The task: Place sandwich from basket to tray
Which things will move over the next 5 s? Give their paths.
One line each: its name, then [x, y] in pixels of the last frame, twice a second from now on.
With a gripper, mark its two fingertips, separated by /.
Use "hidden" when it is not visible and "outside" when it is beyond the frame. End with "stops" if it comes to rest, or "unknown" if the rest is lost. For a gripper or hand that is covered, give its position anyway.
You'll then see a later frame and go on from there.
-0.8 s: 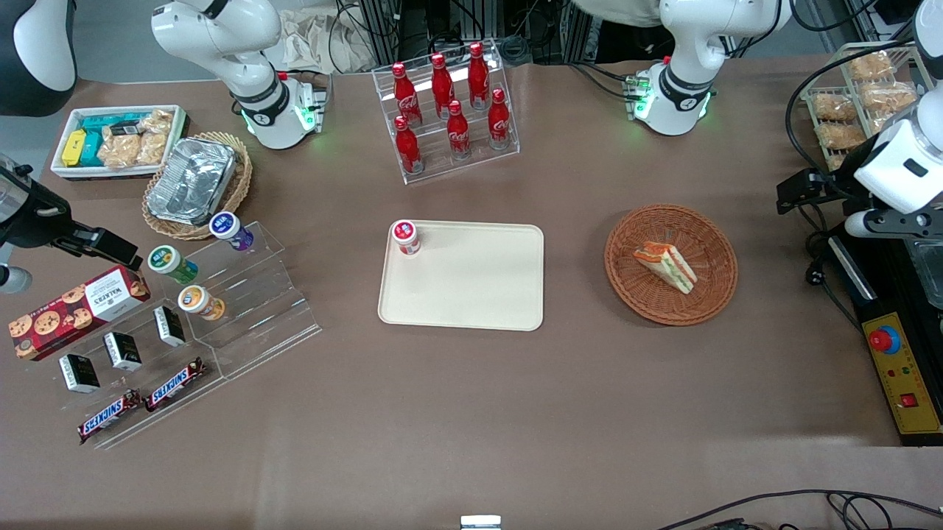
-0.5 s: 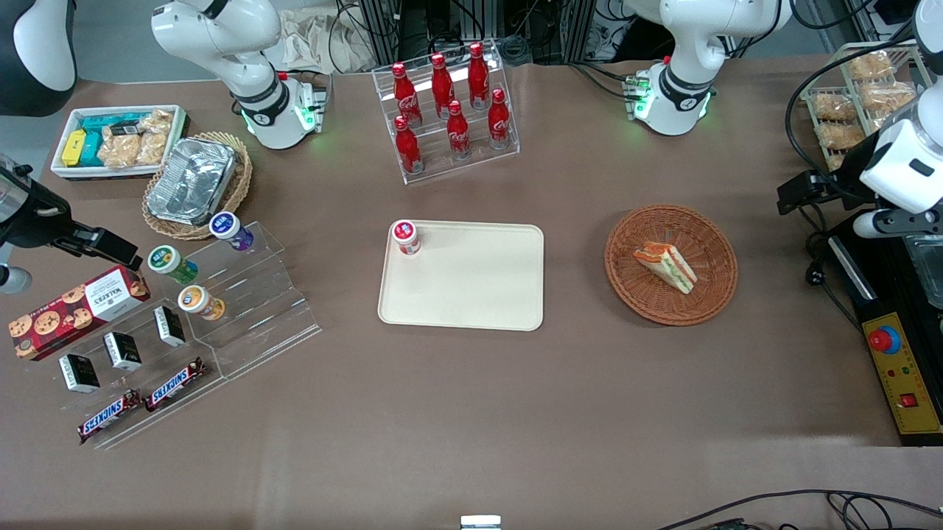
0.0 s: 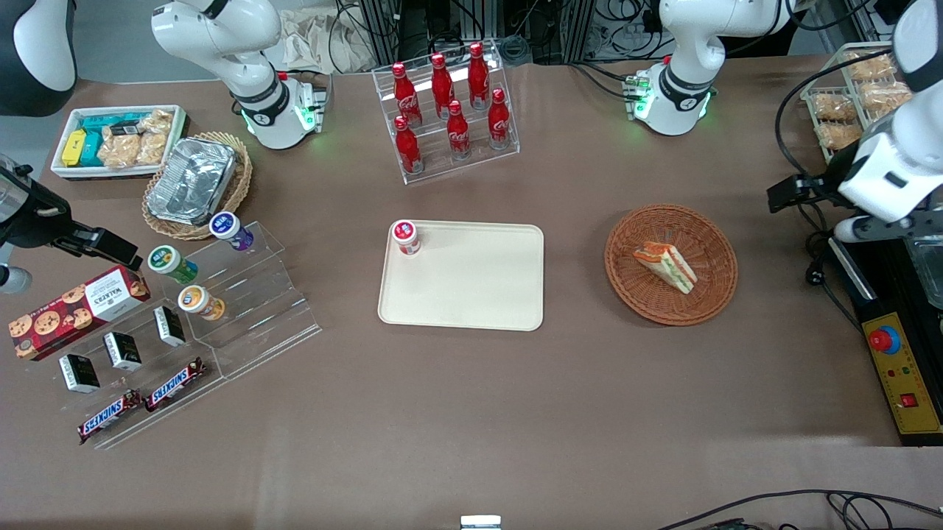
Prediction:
wrapped triangular sandwich: [666, 265] [666, 265] [666, 265] [666, 265] [666, 265] [666, 265] [666, 265] [667, 265] [680, 262] [691, 258] [669, 243]
gripper: [773, 208]/[829, 202] [724, 214]/[769, 203] [694, 237]/[732, 221] [667, 257]/[696, 232] [664, 266]/[690, 240] [661, 267]/[684, 242] [659, 267]/[678, 246] [666, 260]/[669, 256] [681, 254]/[684, 251] [695, 249]/[698, 246] [672, 229]/[676, 226]

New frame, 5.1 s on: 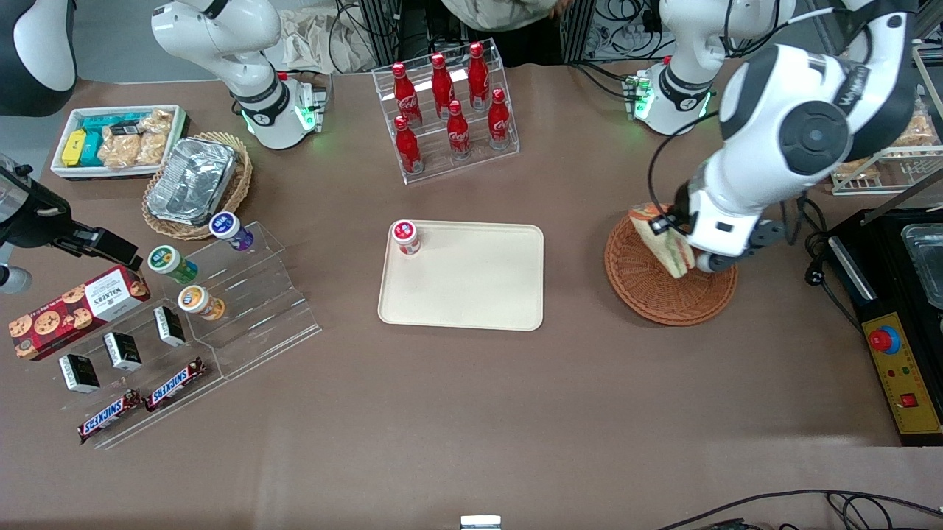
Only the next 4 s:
wrapped triangular sandwich: [663, 239] [601, 236] [541, 258] [529, 266] [524, 272] stops
gripper: [662, 225]/[667, 222] [595, 214]/[599, 213] [531, 236]/[536, 236] [513, 253]/[517, 253] [517, 257]/[530, 258] [524, 251]/[564, 254] [607, 247]/[654, 239] [674, 235]/[724, 219] [723, 239]/[773, 218]

